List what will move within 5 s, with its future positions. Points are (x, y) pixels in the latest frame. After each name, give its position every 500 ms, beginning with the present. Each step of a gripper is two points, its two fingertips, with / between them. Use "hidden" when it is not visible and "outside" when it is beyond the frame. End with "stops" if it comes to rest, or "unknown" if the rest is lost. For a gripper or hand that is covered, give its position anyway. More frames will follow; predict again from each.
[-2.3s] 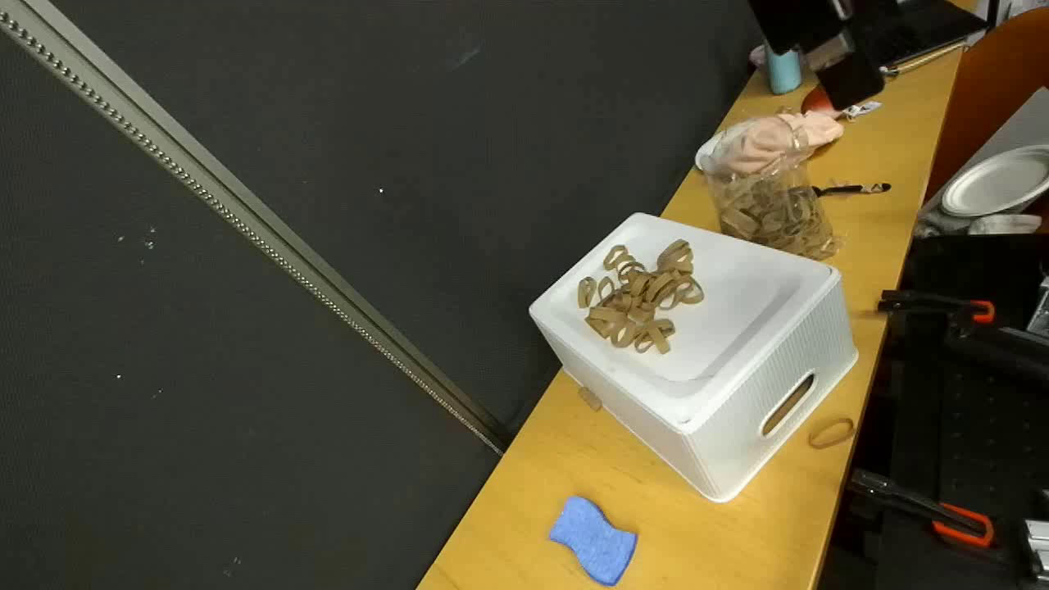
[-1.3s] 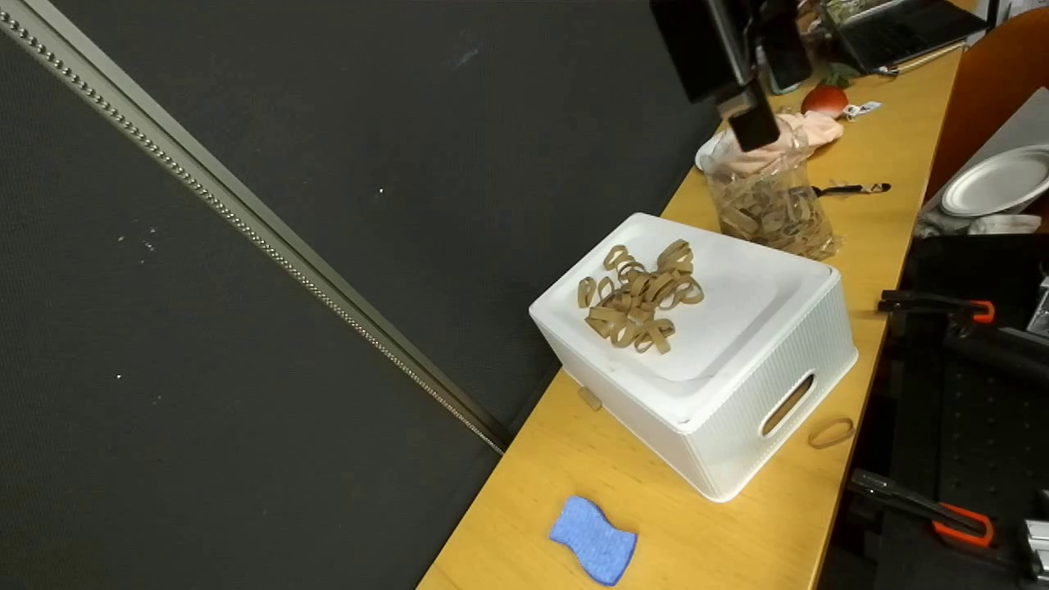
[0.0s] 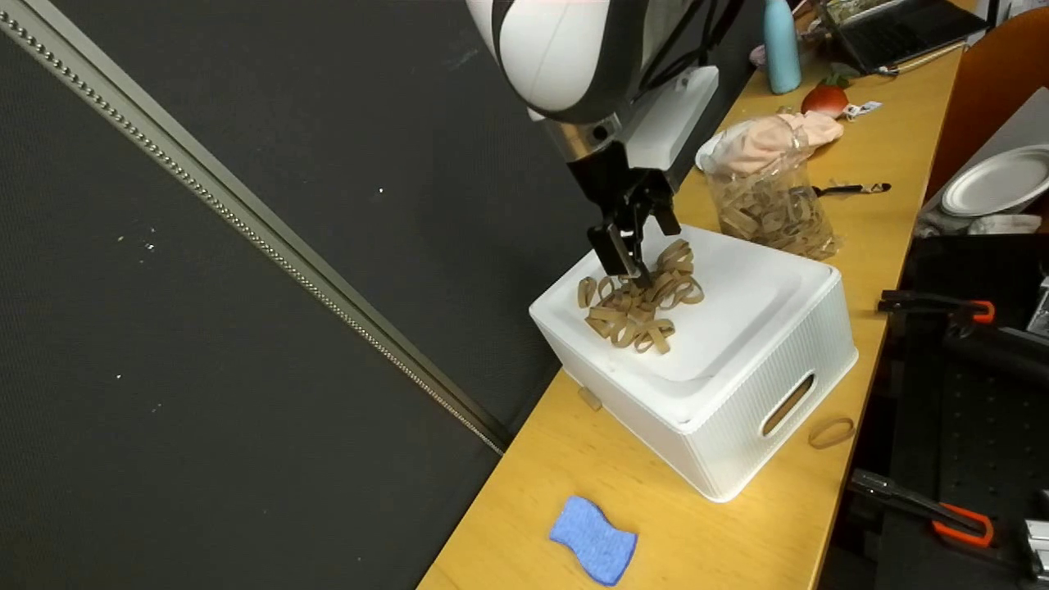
large bunch of tan rubber bands: (649, 290) (649, 290) (649, 290) (649, 290) (649, 290) (648, 291) (641, 281) (638, 230) (664, 157) (711, 147) (740, 135)
gripper: (672, 234)/(649, 284) (672, 250)/(652, 298) (674, 261)/(657, 308) (668, 263)/(651, 310) (667, 265)/(650, 311) (664, 280)/(656, 302) (656, 285)/(654, 289) (641, 227)/(639, 232) (682, 145)/(679, 150) (725, 142)/(721, 147) (770, 115)/(765, 121)

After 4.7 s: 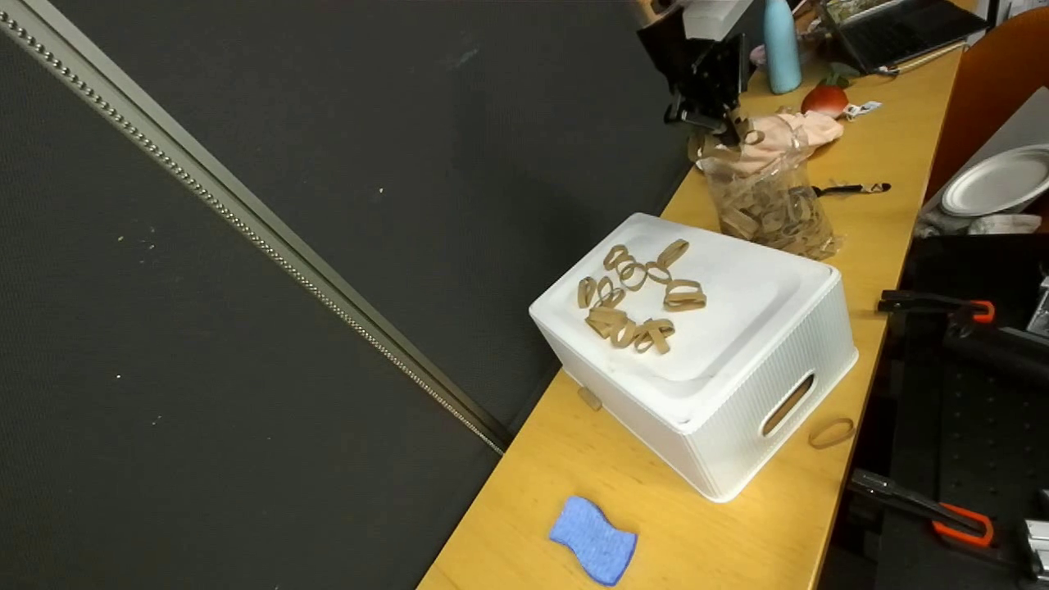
large bunch of tan rubber bands: (723, 143) (749, 132) (764, 131) (787, 119) (806, 100) (781, 117) (756, 134) (749, 144) (752, 145) (755, 144) (759, 180)
gripper: (738, 134)/(734, 139) (776, 114)/(772, 120) (775, 125)/(771, 131) (798, 118)/(794, 124) (842, 73)/(837, 79) (804, 80)/(799, 86) (764, 122)/(760, 128) (762, 138)/(758, 143) (765, 137)/(760, 142) (767, 134)/(763, 140) (783, 114)/(755, 145)

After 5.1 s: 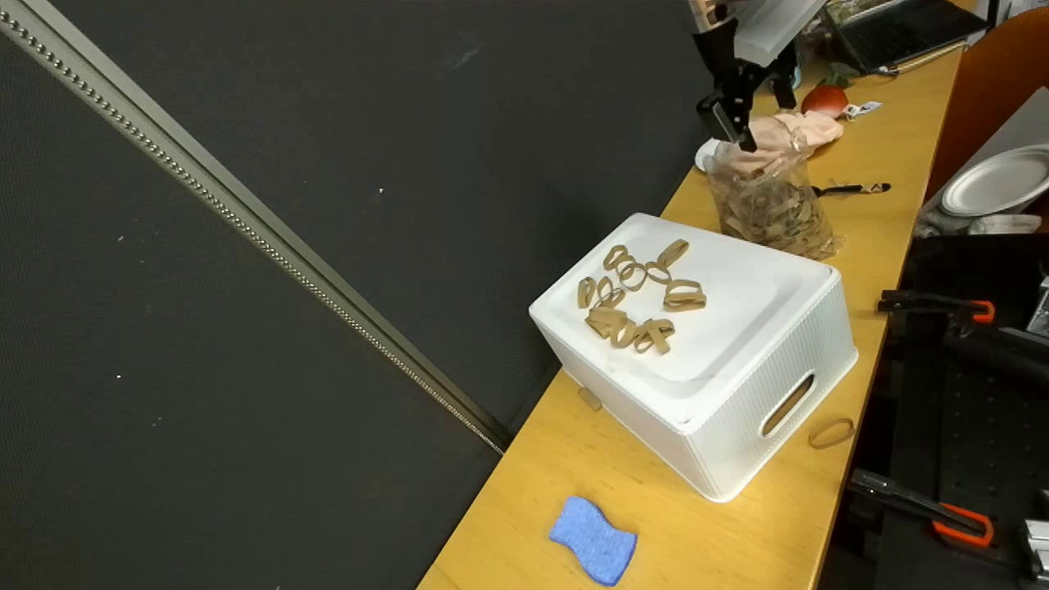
gripper: (786, 107)/(752, 146) (775, 95)/(731, 146) (708, 139)/(667, 189) (677, 170)/(638, 219) (673, 168)/(634, 217) (642, 220)/(607, 268) (648, 280)/(616, 329) (662, 295)/(632, 344) (672, 302)/(643, 350) (674, 296)/(644, 344) (677, 293)/(647, 341)

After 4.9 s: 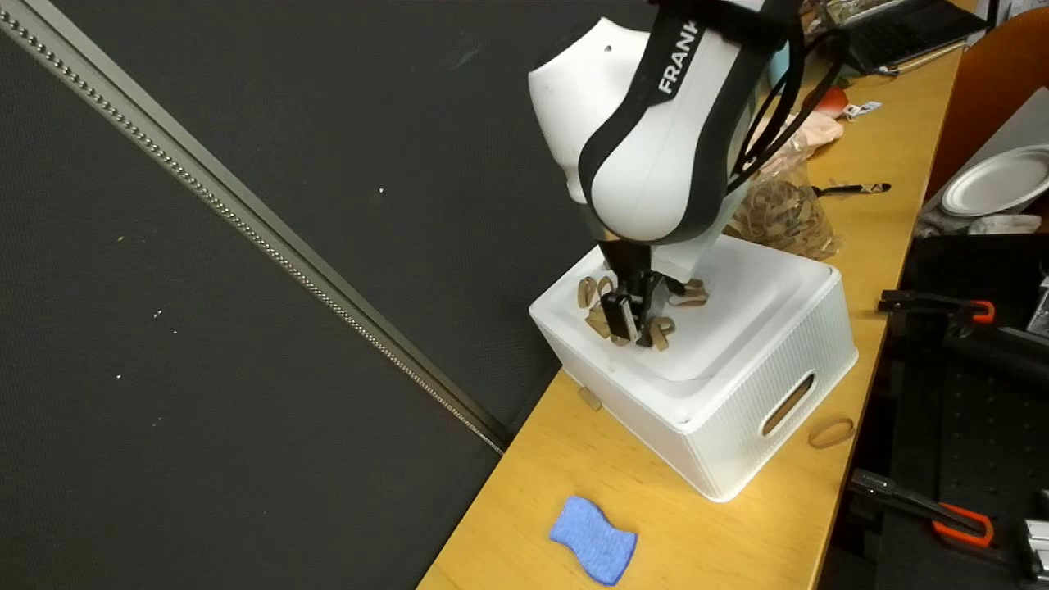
small bunch of tan rubber bands: (662, 325) (666, 322) (667, 315) (671, 259) (678, 206) (711, 177) (744, 148) (768, 126) (757, 135) (745, 142) (737, 157)
gripper: (676, 293)/(645, 341) (674, 302)/(653, 334) (665, 314)/(662, 319) (659, 283)/(658, 285) (680, 196)/(678, 198) (727, 149)/(725, 150) (744, 131)/(742, 133) (780, 123)/(778, 124) (780, 131)/(778, 132) (746, 135)/(745, 137) (734, 131)/(726, 138)

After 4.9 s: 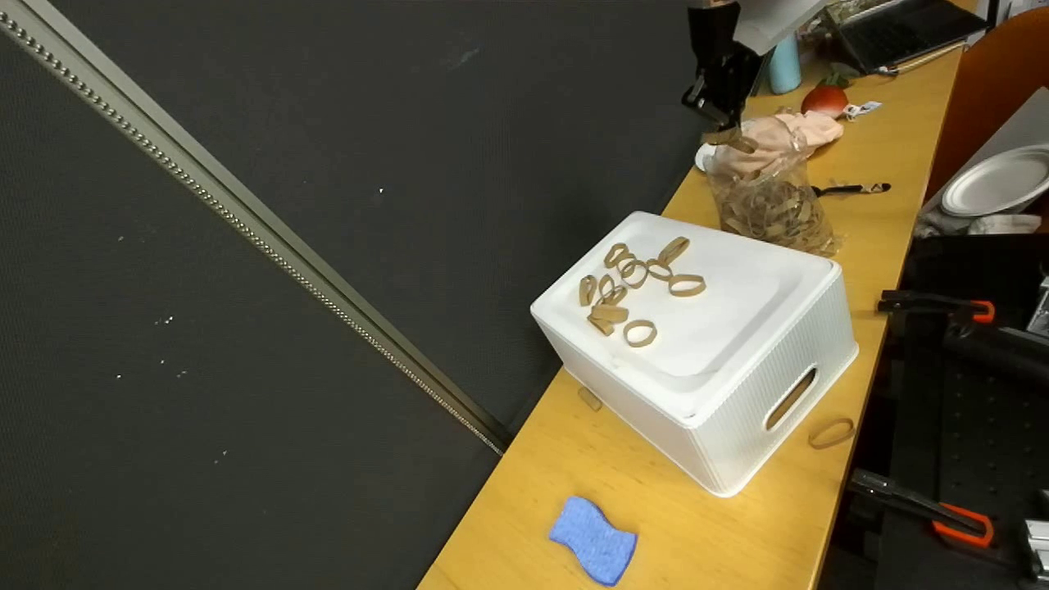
small bunch of tan rubber bands: (731, 139) (751, 200) stops
pair of tan rubber bands: (633, 270) (633, 270) (633, 270) (633, 270) (633, 270) (633, 270) (633, 270) (634, 270) (634, 272) (629, 266) (645, 226)
gripper: (732, 133)/(730, 135) (743, 121)/(715, 144) (706, 136)/(665, 172) (645, 186)/(610, 223) (631, 227)/(600, 264) (638, 232)/(606, 268) (646, 241)/(615, 278) (646, 249)/(621, 280) (640, 264)/(631, 274) (630, 262)/(629, 263) (628, 222)/(627, 224)

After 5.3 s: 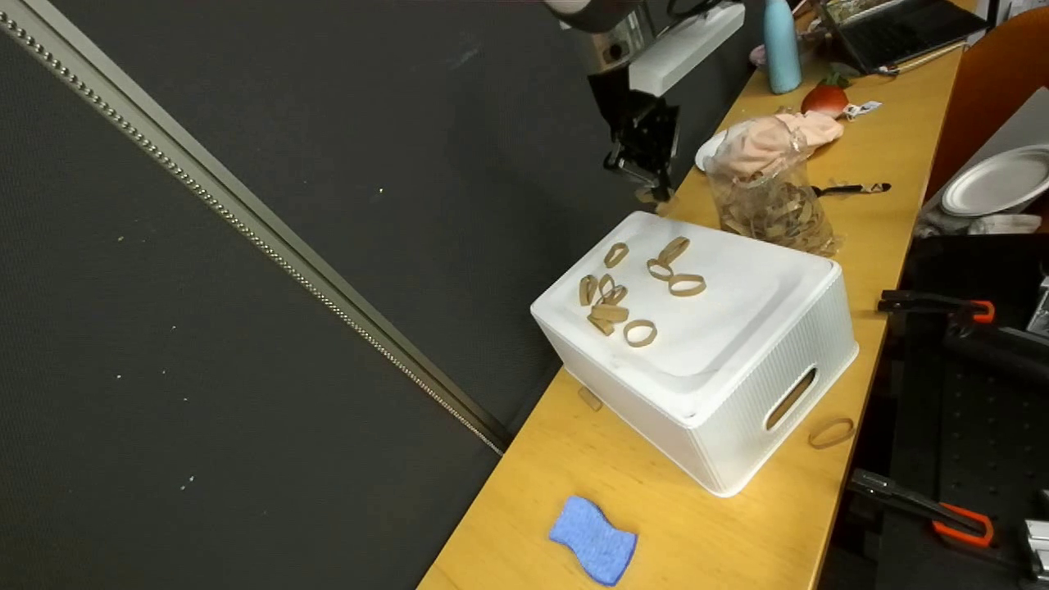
pair of tan rubber bands: (656, 200) (723, 153) (762, 144) (779, 158) (777, 191) stops
gripper: (666, 195)/(665, 196) (733, 147)/(732, 149) (776, 134)/(774, 135) (800, 126)/(783, 141) (809, 108)/(766, 145) (755, 127)/(712, 167) (659, 193)/(624, 233) (621, 257)/(591, 298) (605, 285)/(577, 328) (605, 294)/(584, 327) (602, 305)/(597, 313)

